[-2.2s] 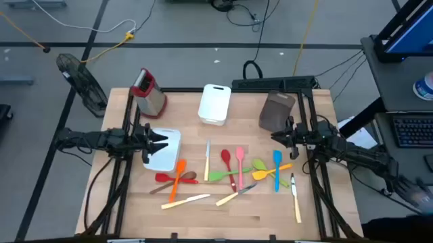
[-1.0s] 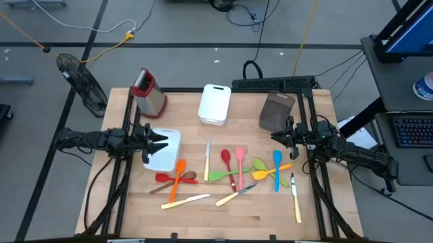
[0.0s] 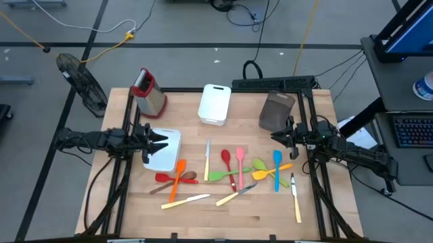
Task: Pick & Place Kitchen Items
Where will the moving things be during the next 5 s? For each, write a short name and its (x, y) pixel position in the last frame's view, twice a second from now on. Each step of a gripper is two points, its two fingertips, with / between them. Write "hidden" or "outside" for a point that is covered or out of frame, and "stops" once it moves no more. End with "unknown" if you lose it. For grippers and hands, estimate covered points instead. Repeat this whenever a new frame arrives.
robot's right gripper: (270, 139)/(270, 137) (270, 139)/(270, 137) (270, 138)/(270, 136) (270, 135)/(270, 133) (275, 126)/(275, 124) (276, 124)/(276, 123) (266, 126)/(266, 126) (266, 142)/(266, 142) (278, 162)/(278, 162) (281, 167)/(284, 165) (281, 173)/(287, 171)

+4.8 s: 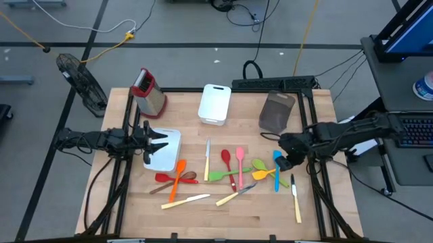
robot's right gripper: (281, 171)/(286, 169) (279, 174)/(285, 172) (275, 174)/(282, 173) (276, 175)/(283, 174) (276, 175)/(283, 175) (273, 176)/(280, 176) (274, 178)/(281, 178) (274, 177)/(280, 177) (274, 177)/(280, 176) (275, 176)/(278, 175) (276, 176)/(277, 176)

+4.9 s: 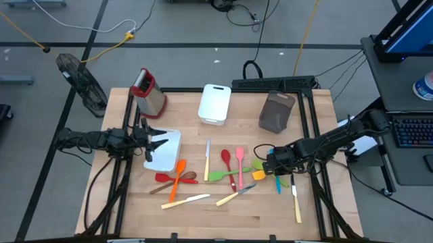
blue spatula: (275, 169) (276, 170) (275, 171) (262, 159) (265, 132) (267, 125) (269, 119) (272, 116) (274, 114) (272, 119) (269, 122)
robot's right gripper: (276, 176)/(277, 176) (277, 177)/(277, 177) (276, 177)/(276, 177) (262, 165)/(263, 165) (263, 138)/(263, 138) (266, 122)/(267, 122) (266, 120)/(267, 120) (269, 119)/(269, 119) (273, 114)/(272, 115) stops

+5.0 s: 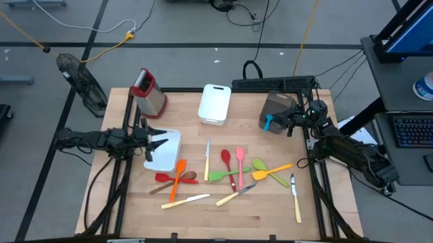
robot's right gripper: (272, 115)/(272, 118) (271, 114)/(270, 116) (276, 118)/(274, 120) (280, 124)/(277, 123) (270, 135)/(267, 132) (263, 156)/(261, 152) (274, 164)/(273, 161) (276, 167)/(275, 164) (277, 170)/(275, 164) (279, 174)/(278, 167) (281, 175)/(279, 167)

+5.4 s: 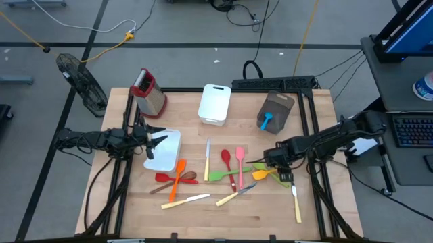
yellow spatula: (271, 171) (271, 166) (272, 166) (267, 166) (260, 153) (253, 136) (265, 119) (274, 118) (273, 117) (271, 119) (269, 121)
robot's right gripper: (281, 171)/(281, 164) (282, 168)/(282, 167) (281, 169)/(281, 167) (277, 172)/(277, 171) (261, 165)/(261, 164) (252, 141)/(252, 141) (264, 126)/(264, 127) (270, 123)/(270, 124) (270, 120)/(270, 121) (269, 118)/(270, 120) (269, 116)/(270, 118)

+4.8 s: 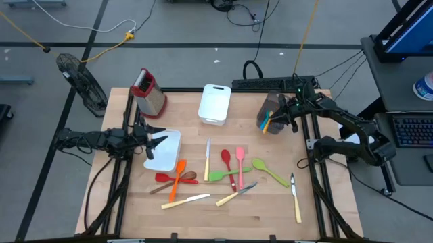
robot's left gripper: (166, 129)/(168, 137) (166, 129)/(168, 137) (166, 129)/(168, 137) (166, 129)/(168, 137) (166, 129)/(168, 137) (166, 129)/(168, 137) (166, 129)/(168, 136) (165, 126)/(166, 131) (162, 123)/(162, 128) (165, 123)/(166, 129) (171, 133)/(173, 139)
robot's right gripper: (269, 117)/(270, 120) (269, 110)/(269, 111) (273, 107)/(273, 107) (275, 110)/(275, 110) (275, 111)/(275, 111) (278, 113)/(278, 113) (284, 118)/(284, 118) (279, 114)/(279, 114) (276, 111)/(276, 111) (273, 116)/(273, 116) (275, 116)/(275, 116)

